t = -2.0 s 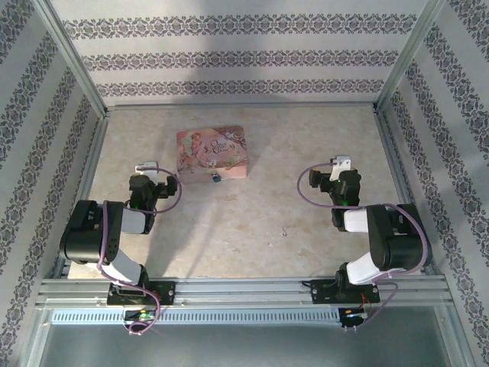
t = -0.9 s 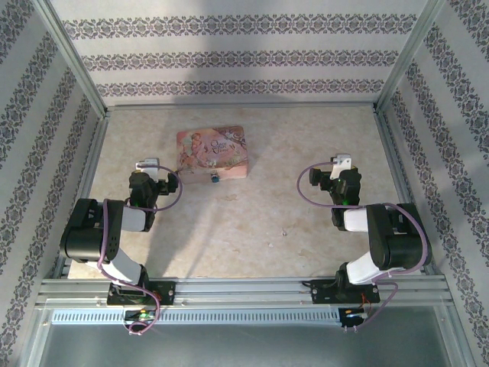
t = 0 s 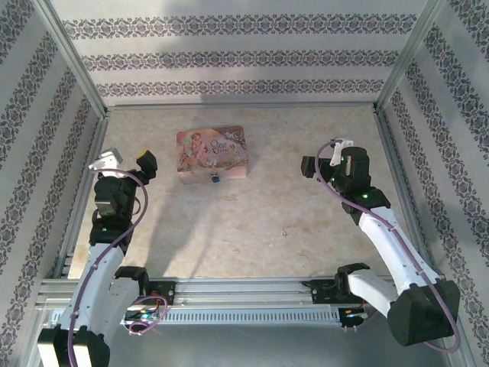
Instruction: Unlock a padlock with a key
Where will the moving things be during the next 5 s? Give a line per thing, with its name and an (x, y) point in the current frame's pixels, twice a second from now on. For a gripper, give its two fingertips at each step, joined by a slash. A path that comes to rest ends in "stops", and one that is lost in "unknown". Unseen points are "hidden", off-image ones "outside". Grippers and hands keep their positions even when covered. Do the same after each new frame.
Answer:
small silver key: (284, 232) (284, 232) hidden hidden hidden hidden hidden hidden hidden (251, 162) (243, 163)
robot's left gripper: (119, 159)/(145, 150) (156, 188)/(177, 180) (184, 197)/(206, 192) (185, 195)/(206, 189) (183, 194)/(205, 188) (182, 193)/(204, 188) (182, 192)/(204, 187) (186, 186)/(208, 181) (213, 184)/(225, 170) (235, 173)/(233, 152) (240, 167)/(234, 147)
robot's right gripper: (309, 157)/(337, 159) (288, 209)/(311, 207) (280, 236)/(294, 231) (280, 236)/(289, 232) (282, 236)/(288, 234) (284, 235)/(286, 234) (286, 233)/(286, 233) (284, 215)/(285, 215) (272, 185)/(272, 185) (256, 161)/(256, 161) (247, 162)/(248, 162)

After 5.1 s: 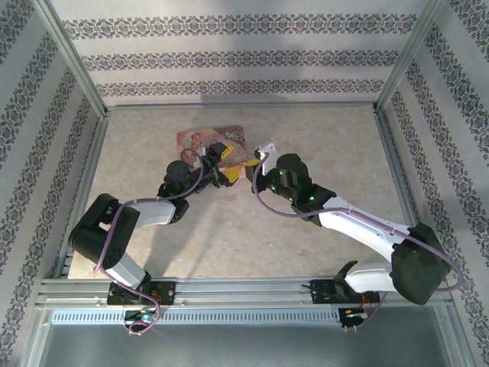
small silver key: (241, 163) (238, 165) (237, 165) (238, 162) (236, 155) (234, 146) stops
robot's left gripper: (241, 166)/(235, 148) (242, 164)/(237, 150) (240, 160)/(238, 154) (239, 158)/(239, 158) (225, 132)/(225, 132) (226, 138)/(226, 138) (231, 139)/(231, 139) stops
robot's right gripper: (246, 162)/(246, 162) (241, 165)/(242, 165) (241, 165)/(241, 165) (241, 165)/(241, 165) (253, 154)/(263, 150) (248, 156)/(258, 150) (243, 159)/(248, 153) (234, 155)/(237, 151) (229, 153)/(232, 150) stops

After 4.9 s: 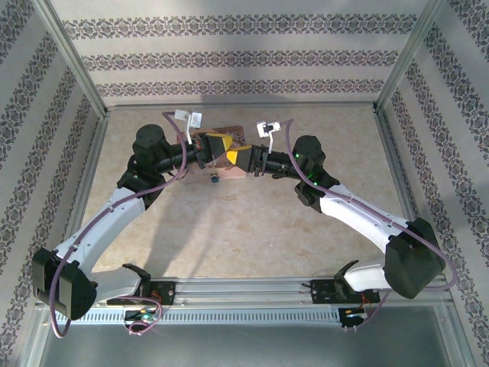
small silver key: (233, 142) (233, 144) (233, 144) (233, 144) (232, 144) (231, 145) (238, 152) (245, 159) (254, 167) (267, 178) (274, 181)
robot's left gripper: (232, 140)/(232, 140) (232, 141)/(232, 141) (231, 141)/(232, 141) (231, 141)/(232, 141) (231, 141)/(231, 141) (231, 141)/(231, 141) (230, 140)/(230, 140) (205, 133)/(217, 135) (197, 145)/(215, 141) (203, 137)/(222, 135) (215, 134)/(233, 134)
robot's right gripper: (228, 152)/(229, 150) (227, 150)/(229, 149) (228, 150)/(228, 149) (227, 150)/(228, 149) (227, 150)/(228, 150) (227, 151)/(228, 150) (227, 151)/(227, 151) (237, 157)/(237, 157) (263, 174)/(263, 174) (272, 184)/(272, 184) (276, 185)/(276, 185)

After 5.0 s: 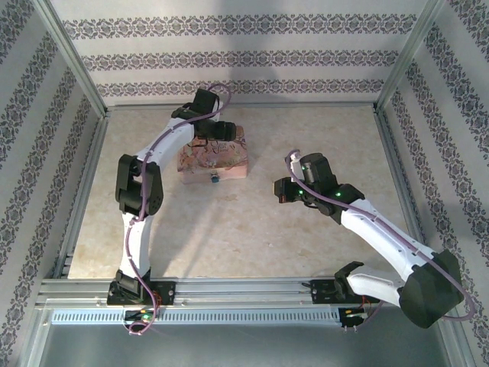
small silver key: (274, 181) (276, 182) (278, 183) (279, 184) (269, 182) (256, 177) hidden hidden hidden hidden hidden
small blue padlock: (215, 178) (217, 179) (219, 178) (222, 176) (222, 176) (222, 176) (222, 176) (223, 176) (224, 178) (226, 180) (227, 181)
pink illustrated tin box: (212, 154) (218, 156) (226, 156) (235, 155) (235, 155) (235, 155) (235, 155) (235, 155) (236, 156) stops
robot's left gripper: (215, 134)/(233, 134) (227, 139)/(245, 141) (245, 145)/(263, 149) (252, 143)/(269, 148) (214, 140)/(235, 146) (184, 172)/(209, 176) (183, 182)/(206, 185) (193, 184)/(210, 184) (207, 184)/(219, 185) (214, 183)/(224, 184) (218, 181)/(228, 182)
robot's right gripper: (276, 185)/(276, 185) (279, 187)/(279, 187) (283, 187)/(283, 187) (282, 189)/(282, 189) (272, 191)/(273, 191) (253, 180)/(253, 180) (243, 172)/(243, 172) (250, 172)/(250, 172) (255, 172)/(255, 172) (256, 174)/(257, 174) (243, 165)/(243, 165)

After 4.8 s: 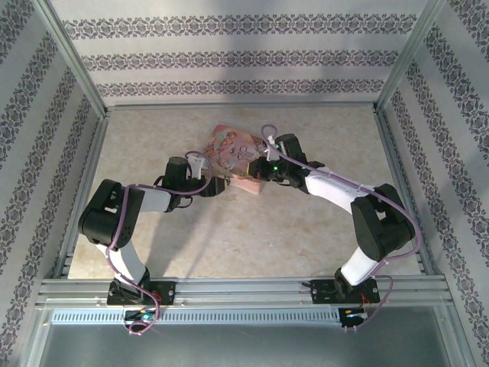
pink illustrated tin box: (238, 158) (238, 158) (239, 158) (241, 158) (241, 158) (240, 158) (238, 161) (241, 164) stops
robot's left gripper: (216, 181)/(227, 183) (220, 181)/(229, 181) (223, 179)/(231, 180) (230, 183)/(237, 184) (231, 181)/(237, 182) (231, 181)/(236, 181) (229, 183)/(232, 183) (232, 186)/(235, 185) stops
robot's right gripper: (249, 168)/(249, 168) (242, 168)/(242, 168) (242, 168)/(242, 168) (242, 168)/(243, 168) (242, 168)/(242, 168) (242, 168)/(242, 168) (249, 170)/(250, 170) (255, 192)/(255, 192) (247, 204)/(247, 204) (247, 202)/(247, 202) (245, 199)/(245, 198)

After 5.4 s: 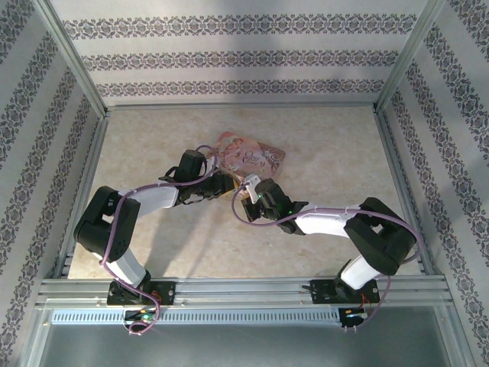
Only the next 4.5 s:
robot's right gripper: (244, 198)/(244, 198) (243, 196)/(243, 196) (242, 194)/(242, 194) (242, 194)/(242, 194) (243, 194)/(243, 194) (243, 192)/(243, 192) (240, 190)/(240, 190) (238, 185)/(238, 185) (237, 182)/(237, 182) (243, 191)/(243, 191)

